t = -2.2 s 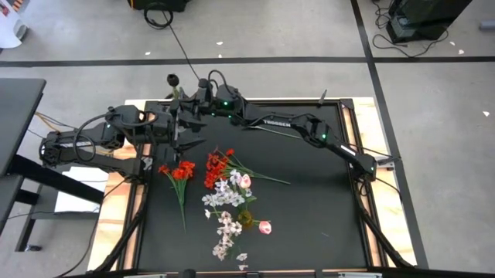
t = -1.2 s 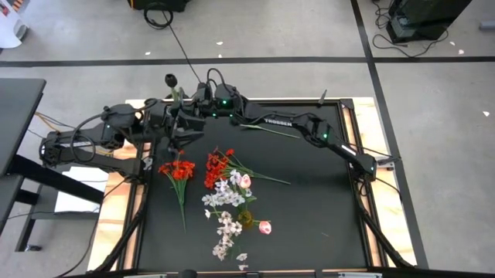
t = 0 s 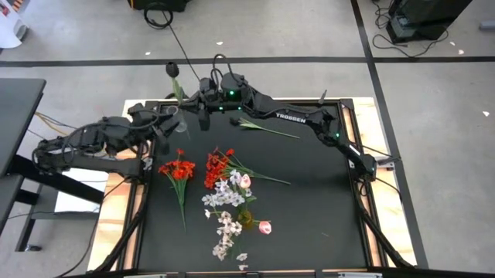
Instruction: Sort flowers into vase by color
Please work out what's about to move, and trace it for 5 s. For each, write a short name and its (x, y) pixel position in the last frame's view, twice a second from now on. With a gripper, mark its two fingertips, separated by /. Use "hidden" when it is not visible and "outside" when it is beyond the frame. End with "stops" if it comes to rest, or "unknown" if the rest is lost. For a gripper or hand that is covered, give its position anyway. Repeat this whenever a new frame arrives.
black tulip: (178, 97) (177, 103) (176, 107) (167, 99) (159, 91) (154, 83) (158, 82) (160, 86) (162, 88) (165, 91) (167, 93)
robot's left gripper: (174, 115)/(179, 123) (178, 112)/(183, 119) (187, 119)/(189, 121) (180, 109)/(180, 110) (165, 88)/(165, 89) (163, 85)/(163, 85) (166, 83)/(166, 83) (166, 87)/(169, 87) (160, 99)/(168, 99) (157, 103)/(165, 105) (162, 109)/(170, 112)
robot's right gripper: (179, 104)/(179, 104) (178, 114)/(178, 113) (177, 118)/(177, 117) (179, 117)/(180, 113) (190, 108)/(191, 99) (197, 113)/(198, 103) (197, 113)/(198, 104) (198, 114)/(199, 105) (216, 112)/(218, 104) (247, 119)/(250, 111) (258, 150)/(260, 142)

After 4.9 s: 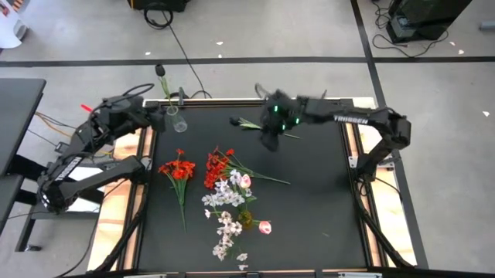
red flower bunch: (234, 169) (234, 169) (234, 169) (232, 156) (229, 140) (227, 122) (227, 97) (230, 90) (234, 88) (234, 86) (238, 76)
robot's left gripper: (159, 108)/(167, 111) (168, 111)/(176, 115) (171, 113)/(179, 116) (172, 113)/(180, 116) (174, 113)/(182, 116) (176, 108)/(181, 111) (196, 105)/(199, 110) (222, 102)/(225, 112) (234, 103)/(236, 113) (234, 105)/(235, 111) (233, 103)/(234, 107)
robot's right gripper: (258, 140)/(260, 132) (251, 172)/(252, 159) (251, 183)/(250, 170) (250, 178)/(250, 174) (246, 166)/(246, 166) (242, 137)/(242, 136) (237, 120)/(237, 120) (237, 115)/(237, 115) (237, 115)/(237, 114) (238, 113)/(238, 112) (238, 109)/(238, 109)

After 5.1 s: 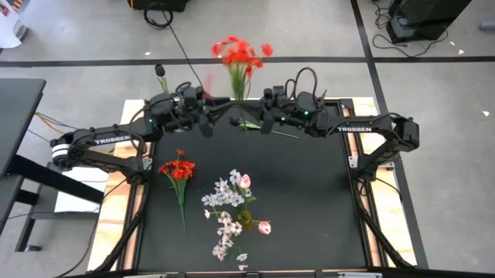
red flower bunch: (239, 73) (237, 79) (235, 85) (234, 90) (218, 84) (203, 78) (190, 72) (188, 71) (187, 71) (167, 70) (152, 72)
robot's left gripper: (230, 99)/(231, 105) (234, 99)/(235, 111) (237, 100)/(236, 111) (243, 105)/(241, 113) (243, 108)/(243, 108) (224, 101)/(224, 101) (205, 90)/(205, 91) (203, 89)/(204, 89) (203, 89)/(204, 90) (182, 84)/(182, 84) (163, 81)/(164, 82)
robot's right gripper: (240, 104)/(240, 104) (239, 109)/(239, 109) (238, 115)/(238, 115) (238, 118)/(238, 118) (237, 119)/(237, 116) (246, 118)/(248, 113) (295, 133)/(296, 132) (312, 121)/(312, 121) (325, 121)/(323, 111) stops

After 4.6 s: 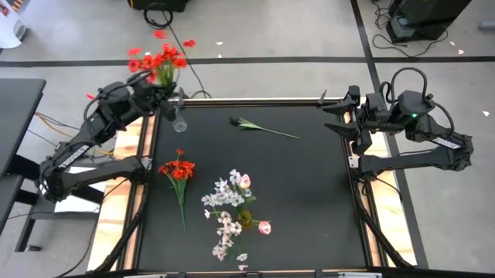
red flower bunch: (162, 69) (149, 73) (146, 76) (149, 79) (147, 81) (150, 86) (152, 91) (154, 95) stops
robot's left gripper: (176, 84)/(176, 85) (162, 81)/(162, 81) (162, 83)/(163, 83) (160, 88)/(161, 89) (155, 88)/(157, 88) (156, 89)/(161, 89) (158, 102)/(170, 102) (159, 114)/(171, 116) (150, 126)/(163, 126) (157, 144)/(166, 144) (159, 154)/(168, 152)

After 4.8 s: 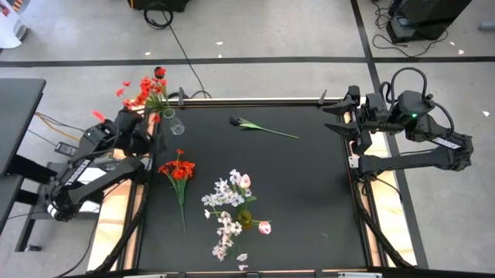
black tulip: (258, 127) (258, 127) (258, 127) (258, 127) (258, 127) (258, 127) (258, 127) (257, 124) (247, 101) (231, 88) (221, 89)
robot's left gripper: (158, 151)/(167, 150) (162, 156)/(170, 153) (149, 143)/(156, 142) (145, 136)/(152, 138) (149, 131)/(156, 134) (154, 129)/(161, 132) (154, 128)/(161, 132) (153, 128)/(161, 131) (160, 121)/(166, 124) (180, 113)/(183, 118) (214, 94)/(215, 104)
robot's right gripper: (325, 124)/(323, 110) (325, 124)/(323, 110) (312, 112)/(312, 100) (265, 122)/(270, 115) (258, 131)/(264, 125) (259, 133)/(262, 128) (263, 133)/(264, 131) (260, 128)/(260, 128) (251, 107)/(251, 107) (234, 100)/(234, 100) (226, 103)/(226, 103)

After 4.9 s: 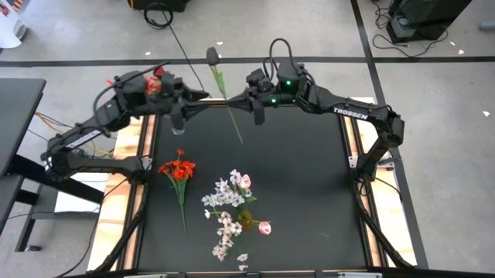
black tulip: (222, 89) (219, 89) (217, 89) (212, 88) (199, 85) (186, 81) (184, 84) (183, 87) (180, 89) (172, 86) (166, 85)
robot's left gripper: (208, 96)/(208, 105) (227, 97)/(227, 105) (226, 97)/(227, 98) (215, 97)/(215, 97) (205, 92)/(205, 92) (193, 90)/(193, 90) (184, 93)/(184, 93) (180, 91)/(180, 91) (181, 88)/(181, 88) (168, 84)/(169, 84) (170, 85)/(171, 85)
robot's right gripper: (227, 103)/(227, 103) (226, 105)/(226, 105) (226, 105)/(226, 105) (241, 101)/(242, 97) (285, 95)/(285, 93) (316, 97)/(316, 90) (318, 108)/(317, 98) stops

